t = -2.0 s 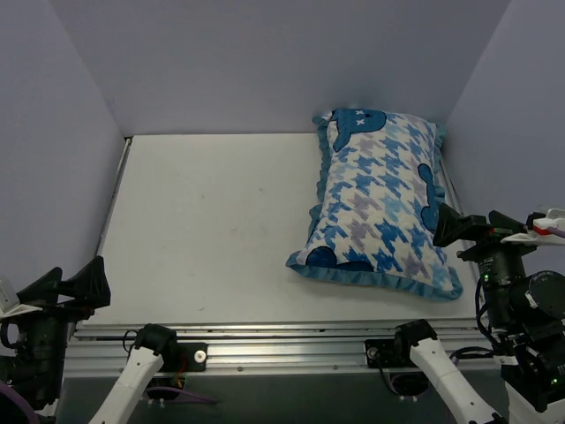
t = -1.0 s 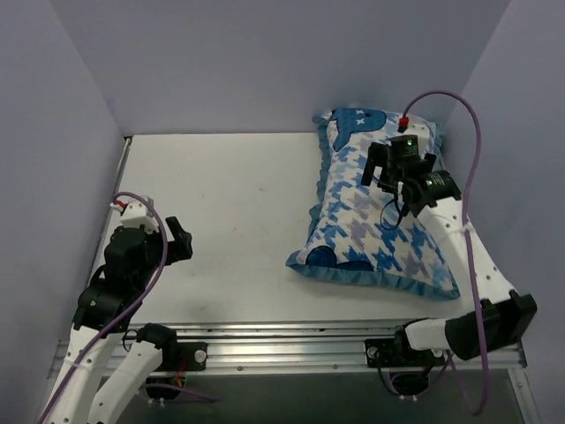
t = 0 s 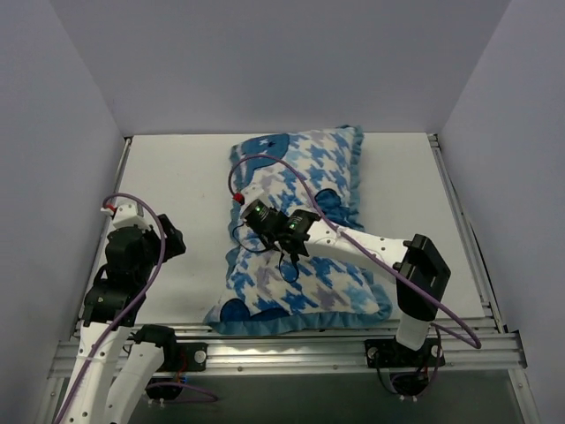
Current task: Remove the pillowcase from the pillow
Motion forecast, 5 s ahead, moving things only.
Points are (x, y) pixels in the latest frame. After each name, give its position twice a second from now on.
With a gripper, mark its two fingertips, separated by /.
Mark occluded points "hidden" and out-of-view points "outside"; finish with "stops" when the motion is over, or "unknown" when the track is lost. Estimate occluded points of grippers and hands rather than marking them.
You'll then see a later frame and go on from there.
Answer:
blue and white ruffled pillowcase: (297, 235) (283, 229) (279, 224) (279, 224) (279, 224) (271, 226) (274, 228) (321, 228) (317, 231) (308, 234) (269, 248)
robot's left gripper: (150, 242)/(180, 232) (151, 242)/(181, 232) (131, 248)/(161, 233) (108, 261)/(137, 239) (108, 261)/(136, 239) (108, 261)/(136, 239) (116, 256)/(145, 237) (164, 235)/(192, 226) (243, 200)/(266, 191) (263, 202)/(266, 200) (218, 223)/(218, 223)
robot's right gripper: (271, 233)/(274, 231) (286, 233)/(292, 229) (254, 261)/(282, 235) (250, 281)/(264, 252) (268, 261)/(269, 257) (240, 233)/(241, 231) (305, 168)/(317, 165) (313, 176)/(346, 173) (340, 198)/(376, 201) (332, 219)/(365, 221) (312, 222)/(344, 219)

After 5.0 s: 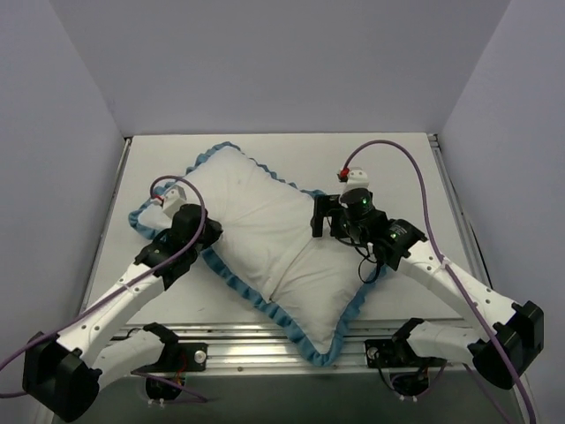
blue and white ruffled pillowcase: (267, 249) (237, 258) (232, 258) (231, 257) (230, 256) stops
robot's left gripper: (217, 224)/(217, 224) (180, 247)/(202, 236) (216, 221)/(240, 220) (245, 220)/(270, 220) (241, 241)/(263, 234) (238, 243)/(258, 233) (242, 232)/(266, 232) (297, 201)/(322, 211) (305, 215)/(325, 225) (315, 230)/(315, 230) (306, 230)/(306, 230)
robot's right gripper: (312, 222)/(344, 219) (311, 227)/(343, 225) (298, 216)/(327, 211) (292, 204)/(324, 199) (316, 228)/(345, 229) (340, 229)/(356, 232) (334, 235)/(336, 235) (331, 228)/(332, 228) (327, 227)/(329, 227) (327, 226)/(329, 226) (332, 220)/(335, 220)

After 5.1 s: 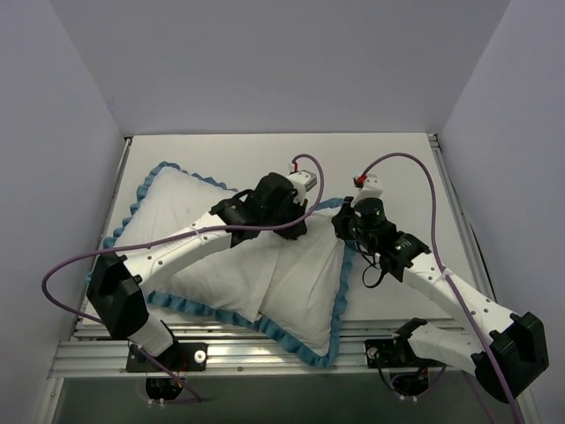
blue and white ruffled pillowcase: (225, 257) (222, 260) (219, 262) (223, 254) (224, 248) stops
white pillow: hidden hidden (219, 258) (223, 249) (223, 242) (222, 240) stops
robot's left gripper: (305, 231)/(305, 231) (283, 235)/(283, 235) (279, 222)/(279, 222) (277, 204)/(277, 204) (278, 169)/(299, 174) (262, 195)/(288, 202) (266, 213)/(291, 222) (294, 218)/(319, 233) (302, 227)/(302, 227) (278, 203)/(278, 203) (268, 192)/(268, 192)
robot's right gripper: (334, 218)/(336, 218) (335, 217)/(337, 217) (334, 232)/(335, 232) (336, 223)/(338, 223) (331, 212)/(348, 213) (297, 236)/(320, 237) (317, 245)/(320, 246) (319, 249)/(321, 250) (321, 254)/(323, 254) (333, 253)/(335, 254) (323, 258)/(330, 260)

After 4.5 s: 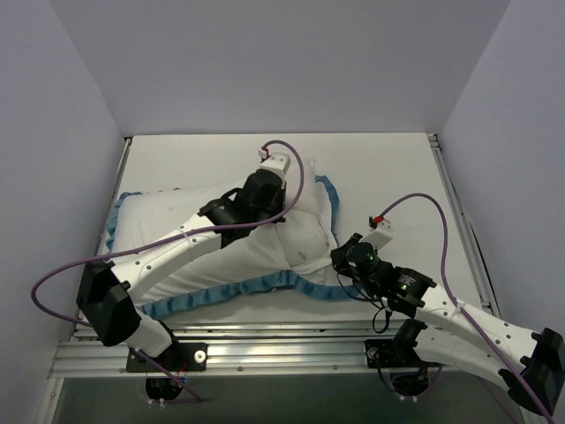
blue and white ruffled pillowcase: (223, 245) (221, 246) (219, 247) (217, 251) (251, 237) (274, 223) (266, 216) (264, 215) (263, 209) (263, 201) (271, 199)
white pillow: (222, 235) (220, 237) (218, 239) (216, 243) (251, 228) (275, 213) (268, 206) (267, 205) (271, 209) (278, 216) (281, 213)
robot's left gripper: (281, 205)/(281, 205) (266, 192)/(266, 192) (256, 197)/(286, 198) (201, 250)/(228, 240) (241, 195)/(268, 191) (225, 209)/(251, 204) (222, 267)/(242, 261) (246, 261)/(248, 261) (240, 235)/(240, 235) (225, 234)/(242, 226) (216, 233)/(239, 223)
robot's right gripper: (332, 252)/(334, 253) (325, 257)/(329, 259) (312, 241)/(342, 238) (301, 249)/(316, 245) (304, 262)/(306, 261) (287, 262)/(290, 262) (274, 253)/(277, 252) (275, 254)/(278, 253) (298, 243)/(300, 242) (296, 271)/(315, 259) (339, 216)/(370, 218)

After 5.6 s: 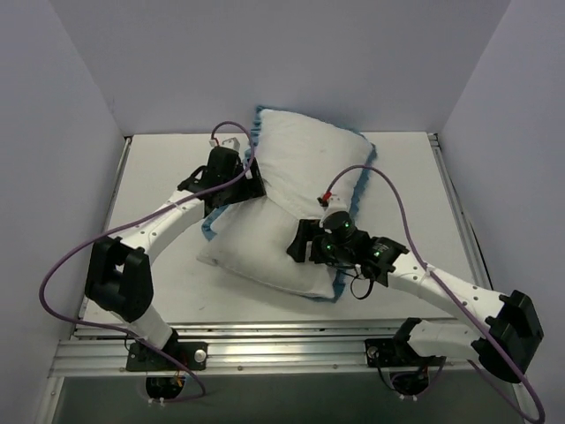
blue and white ruffled pillowcase: (296, 191) (327, 189) (327, 189) (327, 189) (327, 189) (325, 190) (327, 198) (332, 206) stops
white pillow: (288, 205) (303, 200) (303, 200) (303, 200) (303, 200) (302, 200) (299, 206) (298, 218) (293, 229) (289, 236) (290, 235)
robot's left gripper: (241, 198)/(267, 191) (217, 189)/(247, 193) (260, 235)/(284, 257) (267, 244)/(286, 258) (278, 248)/(278, 248) (275, 248)/(275, 248) (243, 234)/(243, 234) (219, 242)/(219, 242) (230, 248)/(258, 252) (223, 206)/(249, 205) (260, 219)/(260, 219)
robot's right gripper: (288, 252)/(309, 251) (274, 234)/(300, 230) (318, 240)/(347, 246) (309, 252)/(335, 258) (305, 261)/(327, 267) (305, 256)/(310, 256) (334, 218)/(335, 219) (374, 205)/(375, 206) (373, 210)/(394, 222) (353, 217)/(378, 223) (342, 222)/(367, 224)

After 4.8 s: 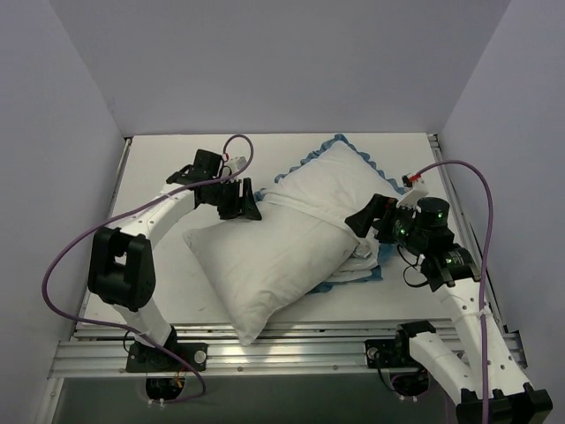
blue and white ruffled pillowcase: (332, 208) (335, 205) (351, 206) (346, 210) (341, 211) (351, 206) (341, 224) (328, 223) stops
white pillow: (290, 236) (288, 233) (288, 239) (285, 247) (277, 248) (268, 245) (260, 250) (251, 246) (251, 245) (252, 242) (259, 244)
robot's left gripper: (248, 220)/(262, 218) (258, 200)/(258, 200) (265, 214)/(265, 214) (256, 219)/(256, 219) (242, 217)/(242, 217) (222, 225)/(222, 225) (213, 209)/(224, 211) (269, 215)/(293, 240) (280, 252)/(297, 277) (287, 250)/(287, 250) (287, 241)/(287, 241)
robot's right gripper: (346, 220)/(371, 222) (331, 215)/(357, 215) (298, 190)/(327, 182) (288, 205)/(303, 199) (343, 178)/(345, 178) (384, 174)/(386, 174) (343, 175)/(361, 179) (344, 212)/(373, 216) (346, 232)/(375, 237) (339, 246)/(366, 253) (327, 246)/(349, 255)

